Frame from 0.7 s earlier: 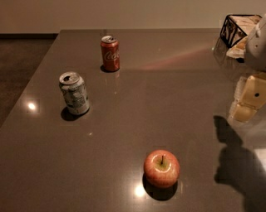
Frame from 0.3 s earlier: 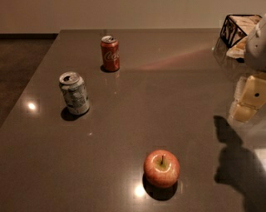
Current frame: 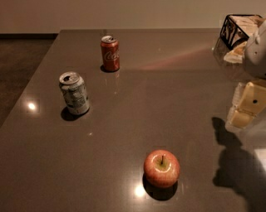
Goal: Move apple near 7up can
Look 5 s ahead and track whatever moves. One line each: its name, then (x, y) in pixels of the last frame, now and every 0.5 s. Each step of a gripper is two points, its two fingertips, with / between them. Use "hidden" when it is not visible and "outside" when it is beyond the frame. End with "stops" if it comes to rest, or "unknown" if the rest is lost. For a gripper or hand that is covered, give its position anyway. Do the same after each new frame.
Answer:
red apple: (162, 169) (162, 169) (162, 169) (162, 169) (162, 169) (161, 167) (156, 154) (148, 135) (134, 121) (119, 112) (111, 108)
robot gripper: (224, 58)/(230, 130) (209, 76)/(219, 149) (187, 94)/(202, 172) (165, 110)/(186, 195) (152, 122)/(177, 210) (150, 139)/(164, 195) (145, 133)/(154, 176) (140, 116)/(144, 155) (129, 106)/(128, 138) (117, 99)/(112, 127) (108, 96)/(102, 121)

